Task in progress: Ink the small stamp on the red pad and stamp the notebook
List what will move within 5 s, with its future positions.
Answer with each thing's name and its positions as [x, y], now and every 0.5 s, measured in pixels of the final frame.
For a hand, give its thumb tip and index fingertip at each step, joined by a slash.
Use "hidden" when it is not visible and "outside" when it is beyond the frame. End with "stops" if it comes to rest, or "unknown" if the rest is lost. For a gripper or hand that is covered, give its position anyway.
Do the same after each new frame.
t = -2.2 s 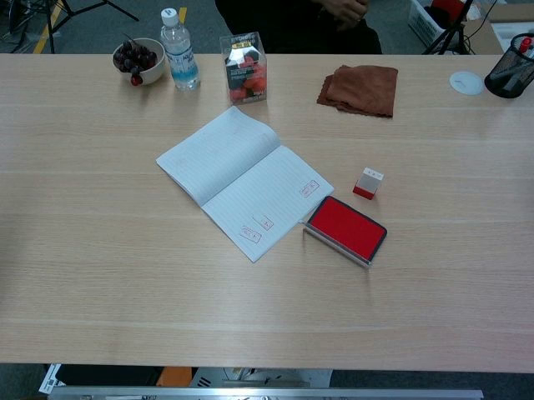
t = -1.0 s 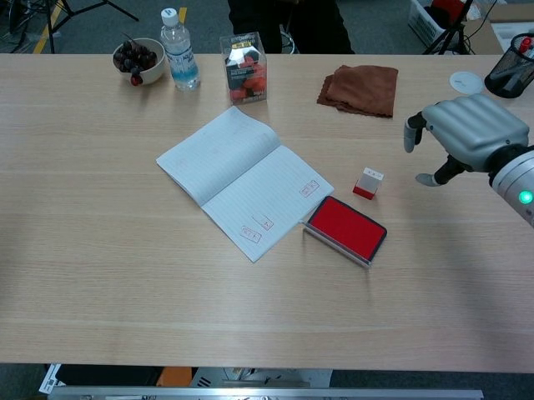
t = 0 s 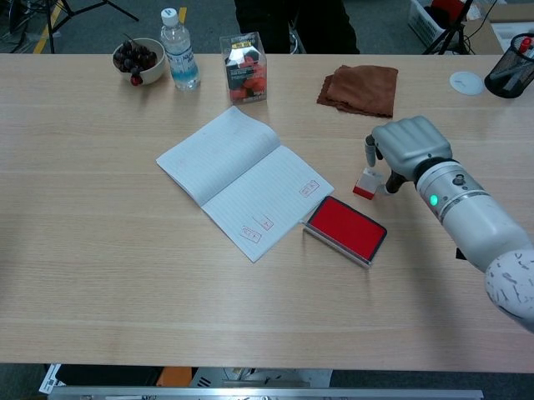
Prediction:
small white and red stamp: [368, 183] [369, 182] [368, 179] [365, 178] [359, 180] [345, 186] [345, 205] [338, 216] [338, 217] [339, 218] [322, 204]
right robot hand: [380, 190]/[371, 164] [375, 183]/[369, 159] [373, 180]/[368, 162] [369, 179]/[364, 164] [363, 180]/[356, 166] [349, 186]/[340, 173] [349, 205]/[338, 194] [342, 216]/[331, 205] [342, 218]/[331, 207] [343, 219]/[332, 209] [326, 205]/[316, 194]

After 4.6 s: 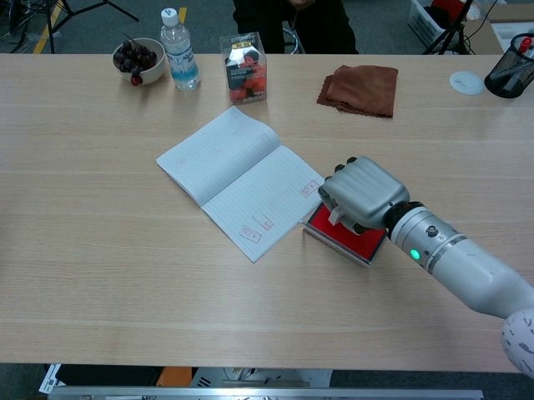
small white and red stamp: [339, 218] [317, 201] [299, 190] [291, 201] [292, 202] [293, 200] [293, 199] [326, 178] [359, 166] [363, 170] [364, 173]
right robot hand: [343, 219]/[332, 209] [322, 202]/[312, 191] [304, 190]/[294, 179] [296, 201]/[286, 191] [296, 203]/[286, 194] [297, 202]/[287, 192] [297, 200]/[287, 189] [331, 180]/[321, 168] [364, 168]/[355, 156] [368, 172]/[359, 159] [369, 175]/[360, 162]

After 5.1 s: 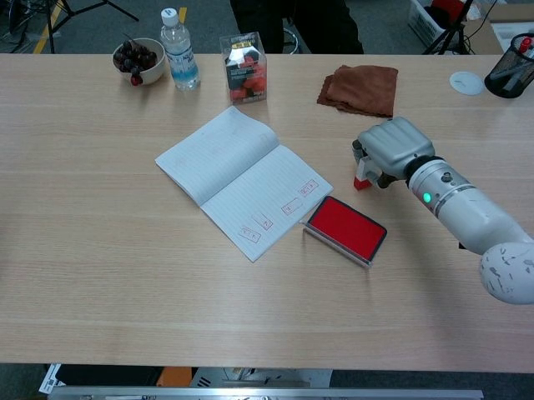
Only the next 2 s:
right robot hand: [369, 175]/[360, 162] [379, 166]/[368, 152] [421, 137]/[408, 119] outside outside

